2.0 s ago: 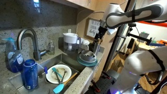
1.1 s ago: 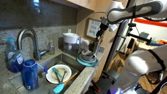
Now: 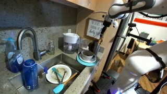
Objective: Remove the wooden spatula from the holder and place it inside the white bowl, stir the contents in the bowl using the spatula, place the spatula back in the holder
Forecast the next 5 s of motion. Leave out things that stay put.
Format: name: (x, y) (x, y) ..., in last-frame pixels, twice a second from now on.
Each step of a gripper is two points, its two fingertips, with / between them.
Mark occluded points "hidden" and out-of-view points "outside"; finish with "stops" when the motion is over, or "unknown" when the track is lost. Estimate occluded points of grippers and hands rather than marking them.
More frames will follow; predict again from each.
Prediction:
gripper: (102, 34)/(101, 36) (105, 35)/(104, 38) (104, 36)/(104, 39) (102, 37)/(102, 40) (100, 36)/(100, 39) (100, 36)/(100, 39) (102, 36)/(102, 39) (102, 36)/(102, 39) (103, 37)/(103, 40) stops

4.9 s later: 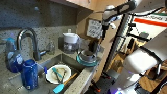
gripper: (103, 37)/(103, 40) (102, 39)/(102, 39) (102, 39)/(102, 39) (102, 38)/(102, 39) (102, 37)/(102, 39) (102, 36)/(102, 40) (101, 37)/(101, 40) (100, 38)/(100, 40) (100, 39)/(100, 39) (100, 39)/(100, 39) (100, 37)/(100, 37)

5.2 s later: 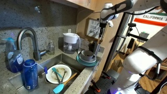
wooden spatula: (98, 44) (98, 42) (98, 40) (98, 37) (98, 32) (99, 29) (97, 28) (94, 30) (93, 34) (92, 38) (91, 42)
gripper: (100, 36)/(100, 37) (100, 34)/(100, 35) (100, 31)/(100, 31) (100, 28)/(100, 28) (100, 23)/(100, 23) (100, 18)/(101, 18) (99, 17)/(99, 18) (96, 18)/(96, 19) (95, 23)/(95, 23) (94, 27)/(94, 27) (93, 31)/(93, 31)

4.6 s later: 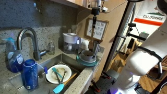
wooden spatula: (92, 39) (91, 43) (90, 46) (90, 48) (91, 48) (90, 48) (88, 48) (89, 48) (92, 49) (94, 50) (94, 50)
white bowl: (87, 55) (87, 55) (87, 55) (87, 55) (87, 55) (87, 55) (87, 55) (87, 55) (90, 56) (92, 57) (93, 57)
gripper: (94, 28)/(94, 28) (93, 32)/(93, 32) (93, 36)/(93, 37) (93, 39)/(93, 39) (94, 39)/(94, 39) (92, 38)/(92, 39) (91, 39)/(91, 39) (91, 39)/(91, 40) (94, 40)/(94, 40) stops

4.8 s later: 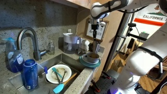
wooden spatula: (94, 50) (93, 50) (92, 49) (89, 48) (87, 48) (88, 47) (89, 46) (90, 39) (93, 35) (99, 33) (102, 34)
white bowl: (93, 57) (92, 57) (91, 56) (88, 55) stops
small light grey plate: (90, 59) (89, 58) (88, 58) (85, 56) stops
teal plate: (89, 61) (89, 61) (88, 60) (85, 58) stops
gripper: (95, 40)/(95, 41) (94, 40)/(94, 40) (93, 40)/(93, 40) (91, 39)/(91, 39) (90, 39)/(90, 39) (91, 39)/(91, 39) (92, 36)/(91, 36) (93, 29)/(93, 29) (97, 23)/(96, 23) (102, 22)/(101, 22) (104, 24)/(104, 24)

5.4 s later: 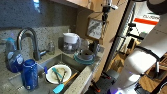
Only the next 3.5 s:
wooden spatula: (102, 35) (101, 34) (99, 34) (98, 34) (98, 35) (98, 37) (97, 42) (96, 45)
gripper: (104, 24)/(104, 24) (103, 24)/(102, 24) (101, 24)/(101, 24) (100, 25)/(99, 25) (100, 26)/(99, 26) (100, 27)/(100, 27) (101, 29)/(99, 30) (101, 28)/(98, 29)

